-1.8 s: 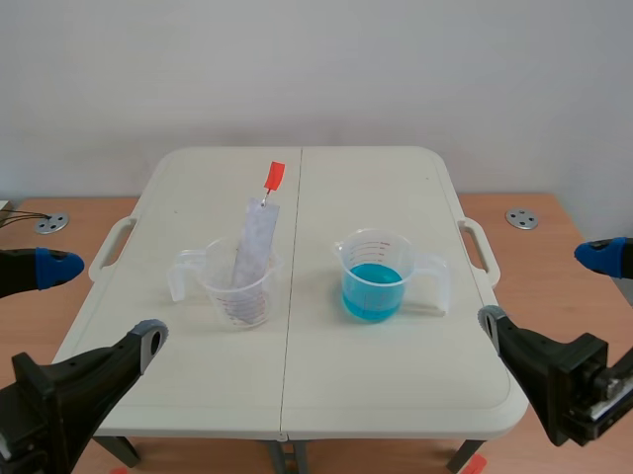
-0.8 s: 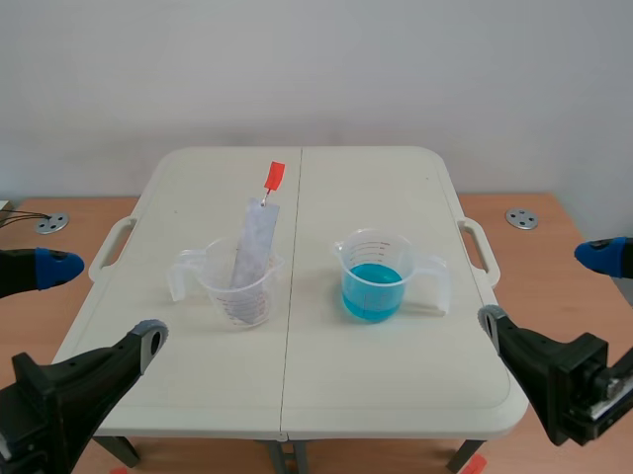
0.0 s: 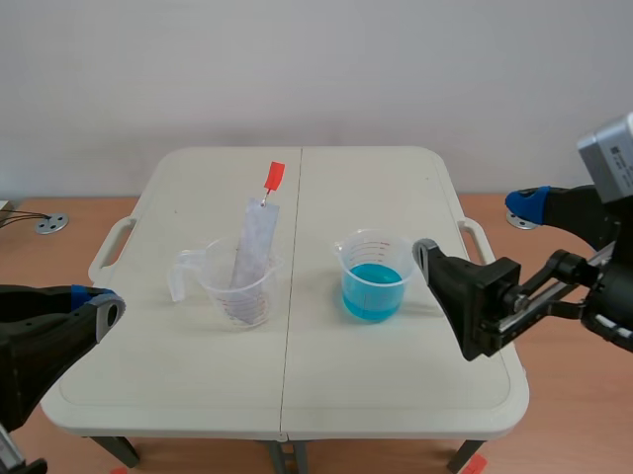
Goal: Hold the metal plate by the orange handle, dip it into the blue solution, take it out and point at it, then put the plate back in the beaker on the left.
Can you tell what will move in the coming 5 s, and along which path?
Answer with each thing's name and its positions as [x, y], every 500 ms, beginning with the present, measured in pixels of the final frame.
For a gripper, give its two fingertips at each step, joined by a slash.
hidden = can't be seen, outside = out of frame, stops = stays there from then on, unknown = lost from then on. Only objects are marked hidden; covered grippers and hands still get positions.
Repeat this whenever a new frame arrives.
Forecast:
metal plate with orange handle: [254, 247] [254, 247] [254, 247] [254, 247] [254, 247] [254, 247] [246, 244] [239, 242] [232, 235] [230, 209] [228, 184]
robot's left gripper: [113, 306]/[113, 306] [17, 411]/[17, 411] outside stops
robot's right gripper: [436, 245]/[522, 206] [377, 194]/[451, 179] [301, 183]/[368, 180] [235, 181]/[304, 179] [247, 178]/[307, 178] [258, 171]/[297, 171] [275, 171]/[281, 171] [257, 163]/[258, 163] [231, 167]/[232, 167] [227, 128]/[227, 128] [220, 100]/[221, 100]

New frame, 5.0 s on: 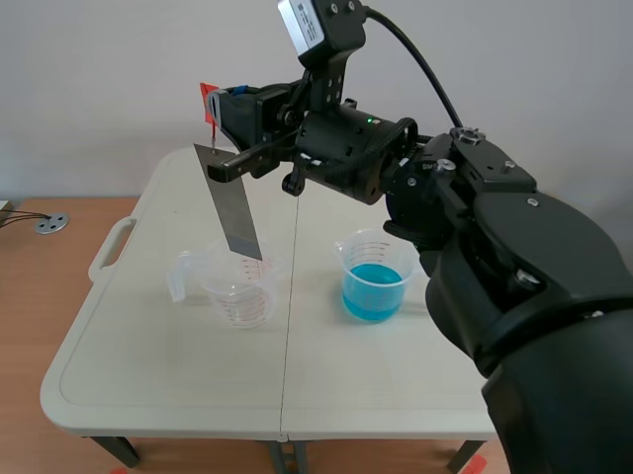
metal plate with orange handle: [228, 184] [248, 158] [291, 134] [371, 130] [379, 134] [379, 135] [380, 135] stops
robot's left gripper: outside outside outside [7, 353]/[7, 353] [116, 225]/[116, 225] [220, 183]/[220, 183] [280, 205]/[280, 205] [309, 218]/[309, 218] [316, 205]/[316, 205] [315, 206]/[315, 206] [305, 218]/[305, 218]
robot's right gripper: [220, 100]/[221, 100] [201, 46]/[202, 45] [286, 22]/[287, 21] [382, 28]/[383, 27] [396, 28]/[397, 28] [395, 31]/[396, 31] [395, 31]/[396, 31] [395, 34]/[396, 33] [395, 35]/[396, 34] stops

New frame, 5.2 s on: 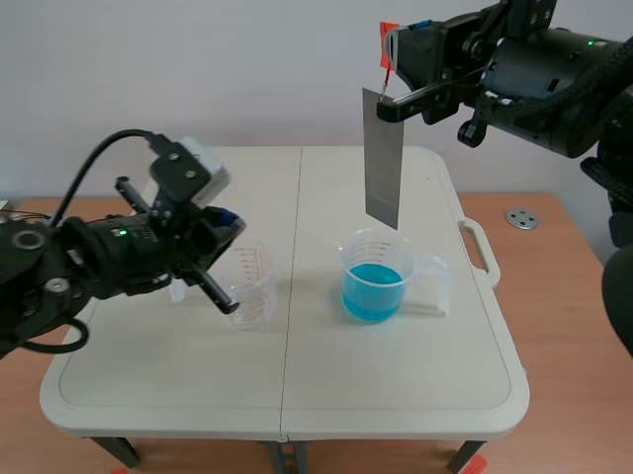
metal plate with orange handle: [383, 140] [383, 140] [382, 159] [380, 182] [377, 212] [372, 247] [370, 256] stops
robot's left gripper: [237, 225]/[237, 225] [29, 253]/[29, 253] outside outside outside outside outside stops
robot's right gripper: [395, 39]/[395, 39] [395, 40]/[395, 40] [394, 51]/[395, 51] [390, 84]/[391, 84] [382, 134]/[382, 134] [378, 179]/[379, 179] [377, 203]/[377, 203] stops

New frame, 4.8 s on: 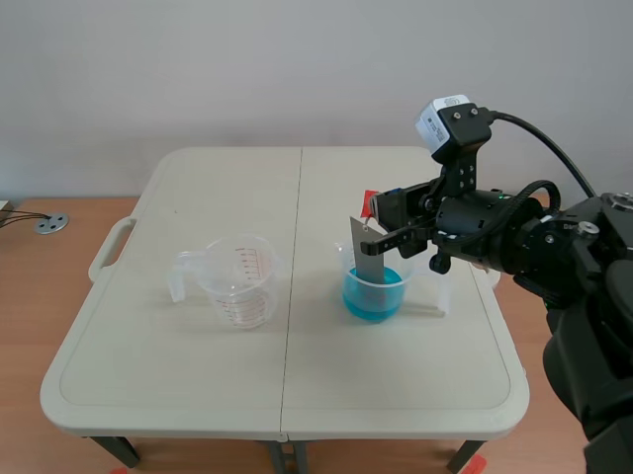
metal plate with orange handle: [370, 256] [370, 256] [370, 255] [372, 217] [367, 171] [366, 137] [375, 118] [383, 120] stops
robot's left gripper: outside outside outside outside outside outside [88, 225]/[88, 225] [204, 211]/[204, 211] [259, 210]/[259, 210] [300, 210]/[300, 210] [327, 208]/[327, 208]
robot's right gripper: [377, 203]/[377, 203] [377, 203]/[377, 203] [377, 202]/[377, 201] [381, 141]/[382, 141] [376, 89]/[377, 89] [376, 31]/[377, 31] [396, 6]/[397, 6] [409, 1]/[410, 1] stops

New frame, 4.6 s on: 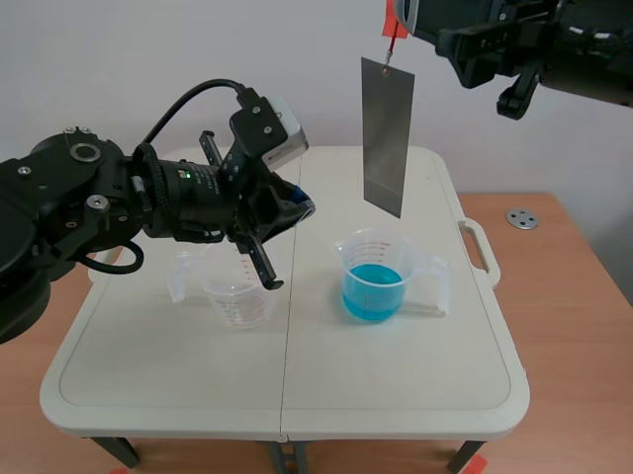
metal plate with orange handle: [387, 119] [385, 120] [384, 120] [383, 120] [384, 119] [383, 112] [345, 94] [287, 90] [229, 121] [215, 155] [210, 168]
robot's left gripper: [307, 207]/[307, 207] [328, 207]/[328, 207] [327, 208]/[327, 208] [255, 219]/[255, 219] [160, 239]/[160, 239] [41, 322]/[41, 322] outside outside outside stops
robot's right gripper: [409, 0]/[409, 0] [409, 0]/[409, 0] [409, 0]/[409, 0] [409, 0]/[409, 0] [409, 0]/[409, 0] outside outside outside outside [210, 60]/[211, 60] [200, 80]/[201, 80]

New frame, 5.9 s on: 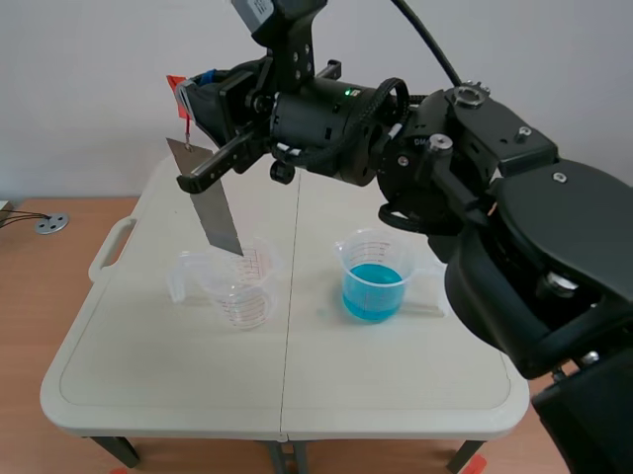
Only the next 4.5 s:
metal plate with orange handle: [205, 181] [222, 219] [236, 246] [240, 256] [229, 269] [219, 281] stops
robot's left gripper: outside outside outside outside outside outside outside outside/[70, 279] [70, 219]/[137, 291] [123, 217]/[180, 299]
robot's right gripper: [193, 89]/[194, 88] [215, 137]/[216, 136] [234, 179]/[234, 179] [240, 195]/[241, 195] [220, 211]/[245, 192] [183, 238]/[243, 187] [214, 211]/[278, 166] [279, 302]/[337, 222] [392, 306]/[454, 229] [431, 335]/[493, 260]

